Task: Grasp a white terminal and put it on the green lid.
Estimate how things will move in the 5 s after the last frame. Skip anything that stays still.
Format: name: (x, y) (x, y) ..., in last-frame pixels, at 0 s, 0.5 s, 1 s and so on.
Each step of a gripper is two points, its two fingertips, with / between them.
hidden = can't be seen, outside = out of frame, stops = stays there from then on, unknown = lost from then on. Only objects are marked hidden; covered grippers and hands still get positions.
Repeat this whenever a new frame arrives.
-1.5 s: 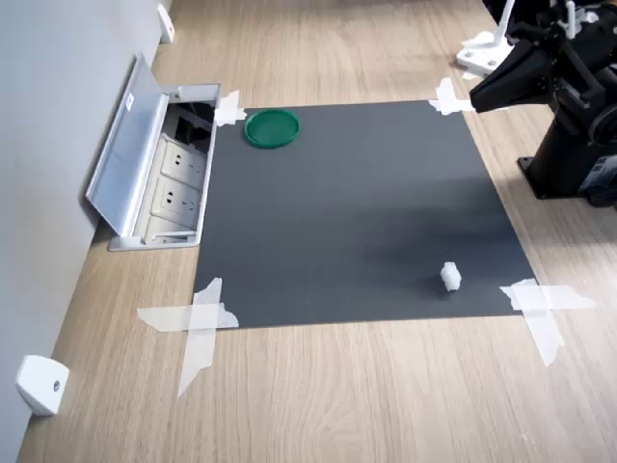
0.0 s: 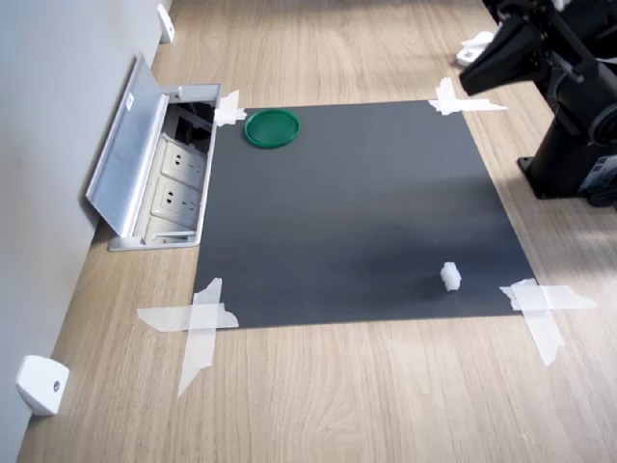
gripper: (465, 88)/(465, 88) (441, 112)/(441, 112) (486, 104)/(486, 104) (483, 120)/(428, 113) (529, 170)/(452, 175) (506, 226)/(441, 235) (499, 249)/(438, 260) (492, 251)/(431, 260) (485, 264)/(427, 273) (479, 272)/(422, 280) (478, 276)/(426, 282)

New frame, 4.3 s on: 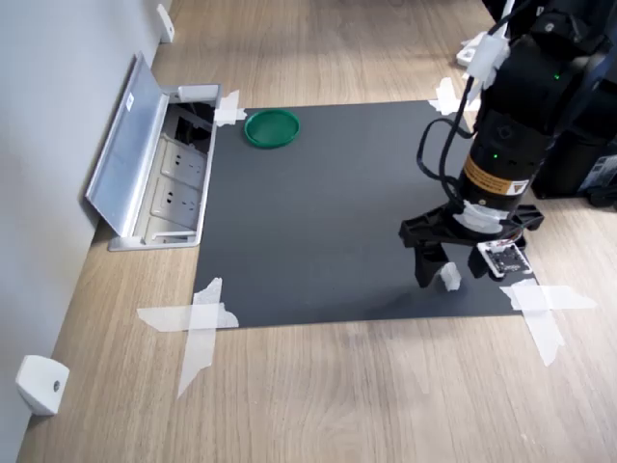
white terminal block: (450, 276) (450, 276) (451, 276) (400, 216) (313, 93) (286, 82) (275, 103) (270, 117) stops
gripper: (478, 270)/(421, 277) (480, 274)/(424, 281) (466, 277)/(438, 281) (417, 232)/(408, 231) (307, 85)/(300, 82) (288, 78)/(283, 75) (277, 114)/(273, 111) (281, 125)/(270, 119) (269, 87)/(236, 62) outside outside

